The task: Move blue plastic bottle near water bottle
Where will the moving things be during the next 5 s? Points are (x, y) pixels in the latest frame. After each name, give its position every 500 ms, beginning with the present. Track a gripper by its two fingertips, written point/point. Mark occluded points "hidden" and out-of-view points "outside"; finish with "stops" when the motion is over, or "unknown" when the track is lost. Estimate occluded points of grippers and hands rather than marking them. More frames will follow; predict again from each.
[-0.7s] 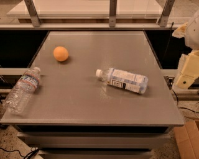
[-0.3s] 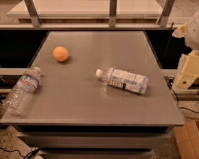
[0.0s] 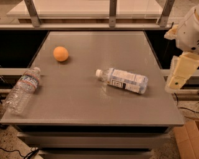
blue-labelled plastic bottle: (123, 80) (123, 80) (123, 80) (123, 80) (123, 80) (121, 82) (117, 81) (104, 81) (95, 81) (85, 79) (75, 79)
robot gripper: (170, 91)/(170, 75) (151, 94)/(151, 76) (139, 95)/(139, 75) (130, 94)/(131, 73) (122, 94)/(124, 71) (120, 91)/(121, 76) (117, 91)/(118, 77) (105, 91)/(106, 77) (96, 91)/(96, 76) (88, 90)/(86, 75) (78, 89)/(76, 74)

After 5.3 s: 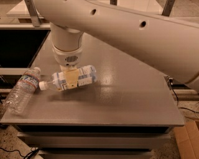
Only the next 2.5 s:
blue-labelled plastic bottle: (70, 79) (65, 79) (61, 79) stops
clear water bottle: (23, 91) (23, 91) (22, 91) (22, 90) (20, 90) (17, 90)
robot gripper: (73, 89)/(70, 75) (68, 89)/(65, 75) (65, 89)/(62, 75) (63, 89)/(59, 75) (64, 92)/(60, 72) (66, 96)/(61, 69)

